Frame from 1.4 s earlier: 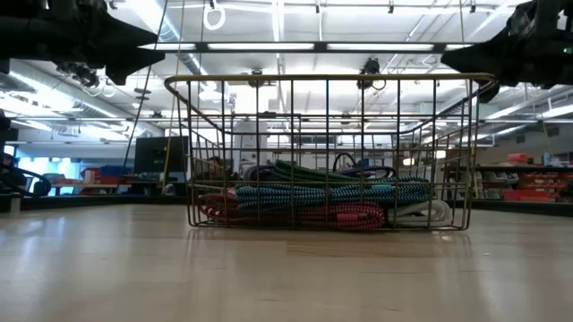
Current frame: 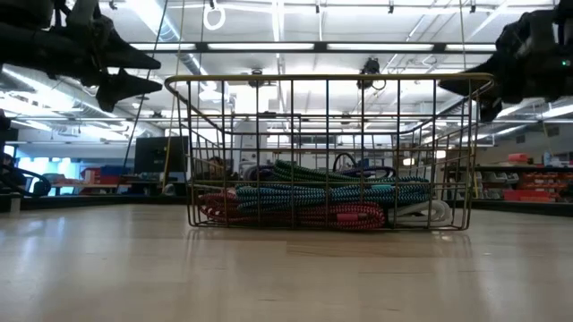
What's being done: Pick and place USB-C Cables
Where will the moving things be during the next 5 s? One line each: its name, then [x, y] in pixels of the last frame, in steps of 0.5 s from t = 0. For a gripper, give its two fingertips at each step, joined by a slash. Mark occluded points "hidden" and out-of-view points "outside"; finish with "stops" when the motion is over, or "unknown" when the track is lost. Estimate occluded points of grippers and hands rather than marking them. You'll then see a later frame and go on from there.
robot's left gripper: [163, 88]/[162, 67] [156, 93]/[147, 73] [158, 95]/[152, 78] [139, 111]/[133, 105] [129, 115]/[129, 115] [135, 117]/[135, 117] [144, 118]/[144, 118] [149, 110]/[149, 110] stops
robot's right gripper: [439, 83]/[439, 84] [442, 84]/[441, 85] [442, 84]/[441, 85] [442, 85]/[441, 85] [458, 97]/[458, 97] [461, 105]/[461, 105] [447, 90]/[447, 90] [446, 87]/[446, 87] [452, 84]/[452, 84] stops

